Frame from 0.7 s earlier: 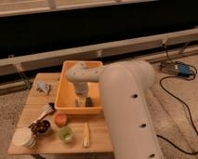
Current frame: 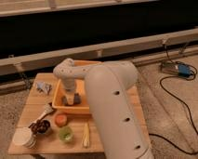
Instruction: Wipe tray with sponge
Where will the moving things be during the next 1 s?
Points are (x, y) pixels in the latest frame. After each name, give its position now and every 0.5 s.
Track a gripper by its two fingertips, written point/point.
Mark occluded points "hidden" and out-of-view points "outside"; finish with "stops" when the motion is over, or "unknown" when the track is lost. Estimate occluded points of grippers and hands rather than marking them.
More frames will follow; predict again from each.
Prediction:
dark gray sponge: (71, 100) (83, 96) (85, 94)
robot's right gripper: (71, 99)/(71, 98) (82, 94)/(83, 93) (86, 92)/(86, 91)

